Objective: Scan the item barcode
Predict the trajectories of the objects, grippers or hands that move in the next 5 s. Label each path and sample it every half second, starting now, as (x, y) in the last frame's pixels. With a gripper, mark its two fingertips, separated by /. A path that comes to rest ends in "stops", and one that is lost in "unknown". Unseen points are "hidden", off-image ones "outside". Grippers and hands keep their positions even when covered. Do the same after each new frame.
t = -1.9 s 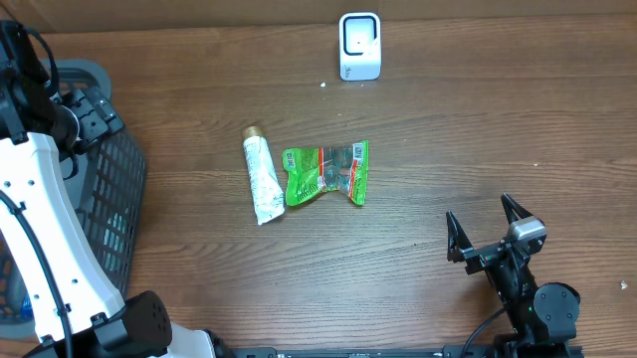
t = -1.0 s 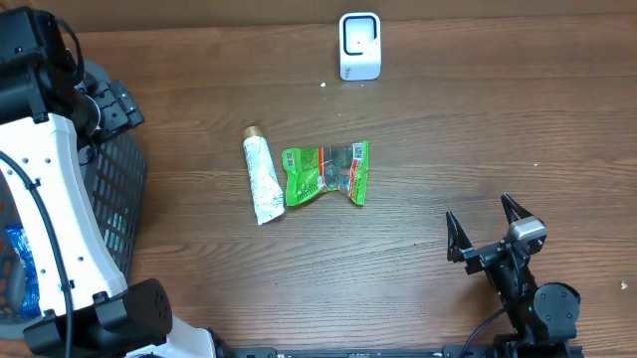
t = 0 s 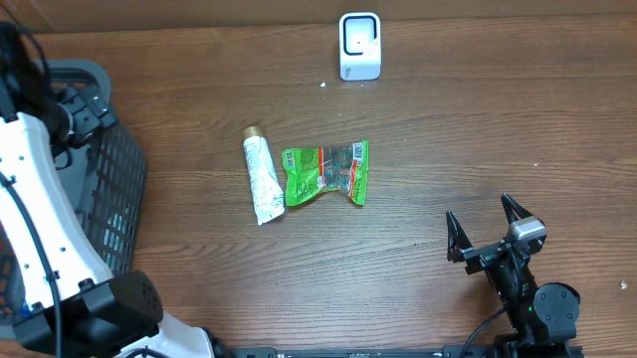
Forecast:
blue snack packet: (26, 271) hidden hidden hidden hidden hidden hidden hidden hidden (45, 269) (67, 229)
light teal packet: (113, 234) (114, 234) (115, 235) (115, 236) hidden hidden hidden (117, 266) (117, 266) (117, 266) hidden
robot's left gripper: (57, 158)/(105, 123) (19, 186)/(58, 141) (55, 217)/(85, 177) (91, 250)/(121, 212) (111, 251)/(128, 232) (103, 229)/(103, 229) (44, 268)/(85, 236) (24, 268)/(65, 246) (34, 275)/(59, 262) (58, 257)/(58, 257) (115, 187)/(115, 187)

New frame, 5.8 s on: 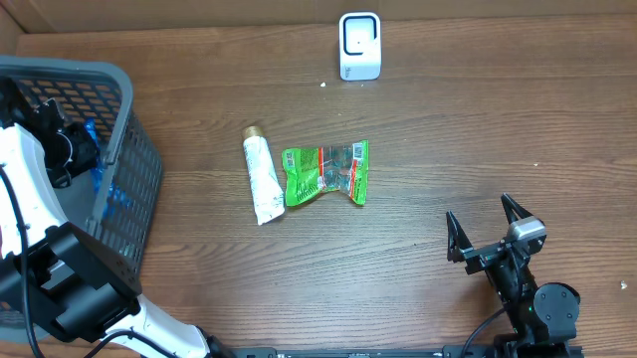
blue snack packet: (102, 166) (109, 174) (115, 182) (113, 183) (86, 161) (199, 142) (312, 124) (390, 135) (406, 170) (407, 172) (408, 175)
robot's left gripper: (92, 162)/(92, 162) (76, 176)/(106, 156) (106, 210)/(137, 187) (120, 200)/(121, 199) (90, 171)/(91, 170) (91, 100)/(94, 99) (293, 103)/(295, 103) (389, 150)/(390, 150) (374, 165)/(417, 169) (302, 101)/(354, 103) (170, 124)/(229, 114)

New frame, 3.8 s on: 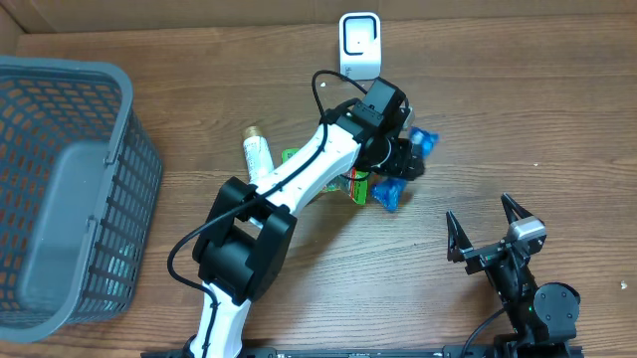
robot's left gripper: (384, 164)/(420, 169) (347, 127)/(394, 132) (199, 111)/(258, 103) (132, 138)/(192, 120) (87, 157)/(146, 129) (81, 156)/(139, 126) (8, 218)/(56, 166) (68, 263)/(102, 216) (94, 284)/(123, 241) (108, 270)/(117, 259) (78, 228)/(88, 218)

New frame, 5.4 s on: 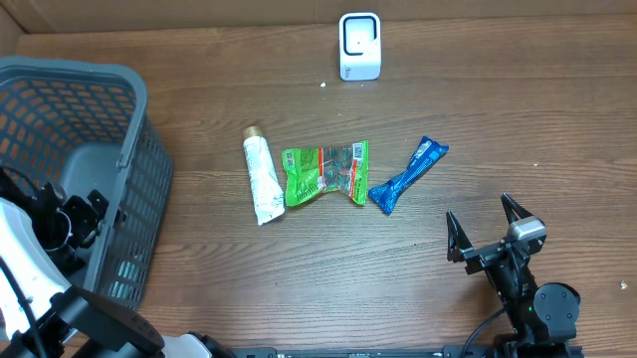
light teal packet: (124, 277) (126, 279) (129, 281) (129, 281) (132, 282) (139, 284) (148, 284) stops
robot's left gripper: (88, 261)/(124, 220) (100, 270)/(134, 238) (128, 260)/(129, 260) (112, 241)/(112, 241) (109, 225)/(109, 225) (114, 221)/(120, 217) (92, 232)/(138, 202) (87, 226)/(132, 195) (46, 219)/(105, 184) (44, 231)/(104, 198) (45, 252)/(106, 217)

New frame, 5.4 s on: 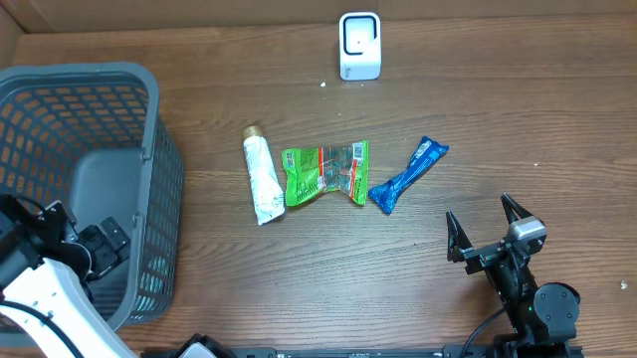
light teal packet: (148, 284) (148, 284) (148, 284) (148, 285) (146, 286) (146, 273) (146, 268) (145, 272) (139, 273) (91, 234) (88, 139)
robot's left gripper: (78, 280)/(126, 244) (101, 283)/(134, 239) (122, 289)/(150, 245) (138, 295)/(164, 253) (151, 270)/(152, 270) (106, 238)/(107, 238) (106, 266)/(134, 223) (142, 281)/(162, 249) (146, 259)/(146, 258) (91, 221)/(92, 220) (81, 127)/(83, 126)

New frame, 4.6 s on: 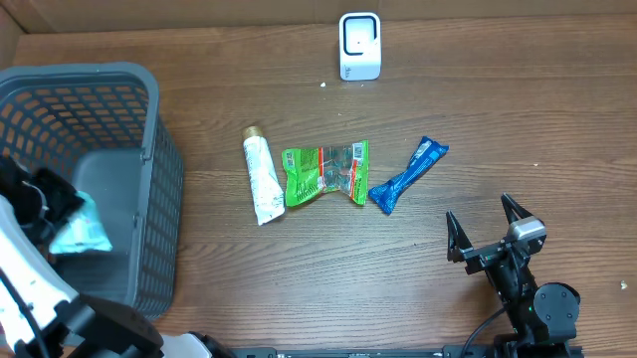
grey plastic basket: (87, 202) (87, 202) (87, 202) (87, 202) (87, 202) (87, 202) (87, 202) (87, 202) (71, 200) stops
light teal packet: (80, 225) (118, 135) (261, 125) (346, 158) (370, 160) (384, 161) stops
robot's left gripper: (77, 210)/(78, 208) (111, 109)/(113, 109) (282, 106)/(283, 106) (357, 143)/(358, 143) (369, 143)/(390, 139) (335, 152)/(368, 147) (209, 157)/(251, 146) (176, 198)/(215, 187) (152, 200)/(187, 191) (161, 203)/(197, 189) (212, 168)/(266, 158)

